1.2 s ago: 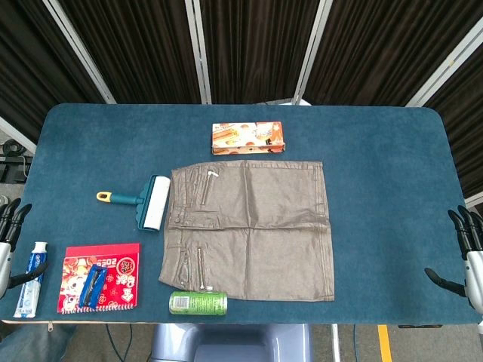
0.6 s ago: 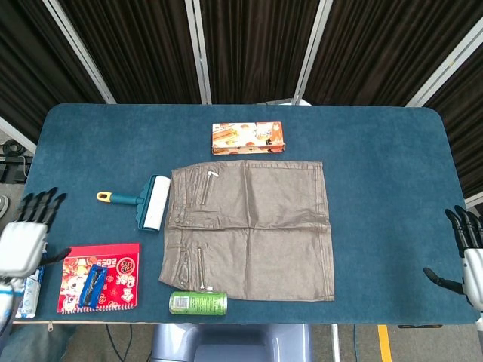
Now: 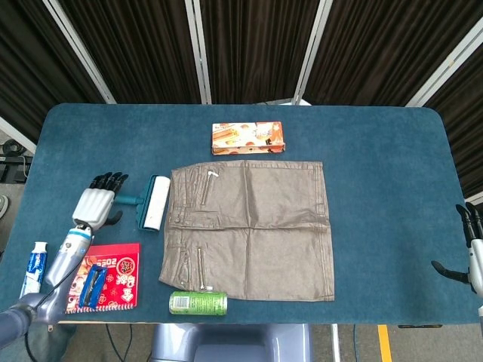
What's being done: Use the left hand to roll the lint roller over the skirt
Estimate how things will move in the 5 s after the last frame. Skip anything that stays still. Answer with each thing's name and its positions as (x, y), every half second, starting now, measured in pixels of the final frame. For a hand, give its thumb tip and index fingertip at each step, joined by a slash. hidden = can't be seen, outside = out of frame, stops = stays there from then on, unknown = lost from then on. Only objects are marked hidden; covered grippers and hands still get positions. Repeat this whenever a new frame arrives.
teal lint roller: (141, 202) (141, 202) (142, 202) (146, 198) (160, 190) (207, 192) (237, 213) (218, 211) (190, 203) (174, 196) (220, 213)
left robot hand: (122, 212)/(128, 176) (131, 208)/(137, 179) (134, 205)/(137, 186) (137, 200)/(139, 187) (150, 192)/(154, 179) (197, 190)/(206, 175) (232, 207)/(242, 195) (215, 207)/(224, 194) (188, 201)/(196, 188) (172, 195)/(180, 183) (219, 210)/(226, 200)

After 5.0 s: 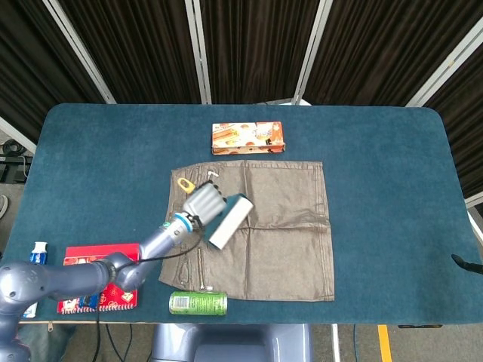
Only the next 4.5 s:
teal lint roller: (220, 213) (252, 228) (227, 218) (194, 205) (191, 205) (229, 224) (235, 228) (200, 212) (161, 200) (137, 196)
left robot hand: (219, 210)/(226, 200) (253, 226)/(260, 214) (227, 217)/(234, 205) (194, 204)/(201, 192) (191, 203)/(198, 191) (231, 222)/(237, 210) (237, 226)/(243, 214) (200, 211)/(206, 199) (157, 201)/(165, 189) (134, 197)/(137, 181)

